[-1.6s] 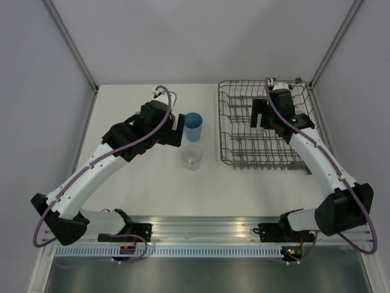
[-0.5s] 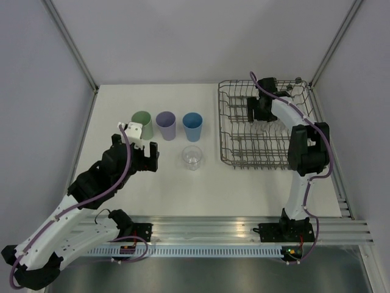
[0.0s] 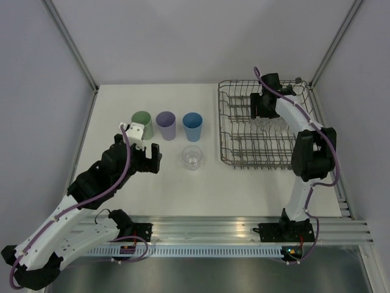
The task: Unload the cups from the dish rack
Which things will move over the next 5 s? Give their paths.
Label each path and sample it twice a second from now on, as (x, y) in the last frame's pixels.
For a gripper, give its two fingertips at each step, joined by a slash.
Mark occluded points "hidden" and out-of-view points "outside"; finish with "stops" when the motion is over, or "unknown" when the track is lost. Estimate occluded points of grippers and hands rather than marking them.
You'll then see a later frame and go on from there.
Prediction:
clear plastic cup: (261, 122) (241, 115) (222, 114) (209, 122) (203, 125) (174, 135) (153, 149) (163, 156) (166, 158) stops
robot's left gripper: (138, 148)/(161, 154) (158, 139)/(177, 145) (187, 129)/(196, 138) (203, 132)/(205, 137) (204, 134)/(204, 134) (174, 134)/(174, 134) (162, 154)/(162, 154) (171, 162)/(171, 162) (175, 159)/(175, 159) (175, 161)/(175, 161) (172, 158)/(178, 161)
robot's right gripper: (254, 118)/(269, 117) (242, 104)/(255, 104) (224, 115)/(227, 110) (212, 127)/(213, 119) (211, 127)/(214, 117) (227, 123)/(246, 118) (238, 127)/(259, 121) (240, 132)/(260, 125) stops

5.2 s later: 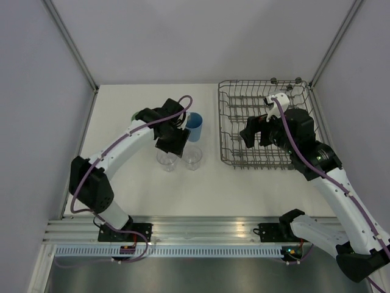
clear plastic cup: hidden hidden (278, 125) (278, 125) (278, 125) (278, 125) (272, 109) (224, 110) (194, 125) (188, 129) (170, 127)
robot's left gripper: (168, 152)/(181, 156) (140, 134)/(163, 140) (112, 145)/(137, 146) (117, 145)/(142, 147) (120, 145)/(144, 148) (122, 146)/(146, 149) (134, 141)/(157, 146) (165, 134)/(181, 141) (180, 130)/(188, 142) (187, 139)/(187, 139) (174, 135)/(174, 135)
robot's right gripper: (241, 132)/(262, 125) (260, 120)/(284, 122) (273, 118)/(294, 121) (273, 114)/(292, 116) (270, 118)/(288, 119) (272, 120)/(287, 121) (271, 104)/(285, 105) (230, 108)/(238, 108) (200, 127)/(201, 120) (197, 131)/(196, 124) (198, 123)/(209, 117)

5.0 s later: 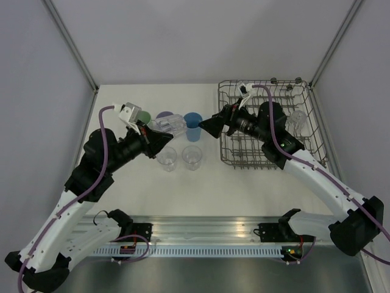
clear plastic cup: (168, 127) (139, 145) (139, 152) (141, 157) stops
robot's left gripper: (172, 134)/(172, 134) (149, 146)/(149, 146) (149, 154)/(149, 154) (151, 158)/(151, 158) (151, 160)/(152, 160) (150, 160)/(153, 160) (139, 148)/(156, 149) (115, 146)/(138, 145) (114, 153)/(137, 152) (117, 153)/(140, 153) (118, 153)/(141, 153)
robot's right gripper: (200, 124)/(212, 117) (212, 131)/(229, 124) (218, 137)/(236, 128) (222, 142)/(239, 131) (222, 144)/(240, 132) (223, 143)/(240, 132) (234, 133)/(255, 126) (274, 117)/(297, 122) (290, 101)/(311, 108) (289, 106)/(309, 110) (290, 114)/(309, 118)

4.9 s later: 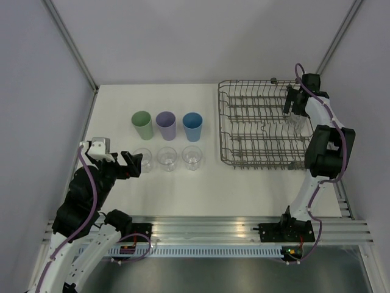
clear plastic cup: (297, 121) (297, 121) (296, 119) (275, 108) (233, 108) (198, 124) (162, 139) (160, 139) (154, 144) (136, 141) (123, 145)
robot's left gripper: (118, 153)/(141, 153) (119, 152)/(142, 153) (119, 152)/(142, 153) (121, 152)/(144, 153) (138, 149)/(157, 151) (155, 140)/(167, 144) (159, 142)/(160, 143) (160, 143)/(160, 143) (158, 145)/(158, 145) (144, 137)/(144, 137) (128, 140)/(128, 140)
robot's right gripper: (290, 114)/(309, 117) (289, 120)/(305, 122) (291, 118)/(306, 122) (286, 101)/(302, 106) (224, 104)/(235, 104) (177, 132)/(180, 128) (166, 143)/(165, 138) (166, 143)/(164, 138) (165, 134)/(173, 126) (189, 130)/(206, 120) (218, 143)/(236, 130)

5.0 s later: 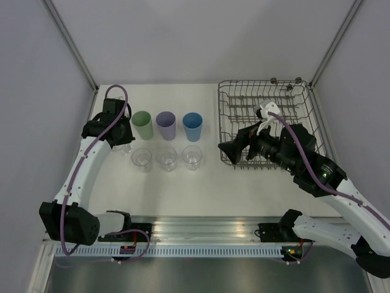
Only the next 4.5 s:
clear plastic cup: (122, 145) (113, 152) (114, 160) (114, 159) stops
robot's left gripper: (128, 140)/(128, 140) (122, 146)/(122, 146) (122, 155)/(122, 155) (123, 154)/(123, 154) (126, 156)/(126, 156) (126, 158)/(127, 158) (119, 158)/(128, 155) (103, 143)/(125, 136) (88, 158)/(114, 153) (85, 170)/(111, 165)
robot's right gripper: (219, 144)/(237, 131) (241, 158)/(257, 142) (244, 162)/(260, 144) (246, 163)/(262, 144) (244, 162)/(260, 144) (244, 161)/(261, 143) (242, 160)/(260, 143) (262, 143)/(288, 137) (290, 146)/(319, 146) (300, 153)/(329, 153)

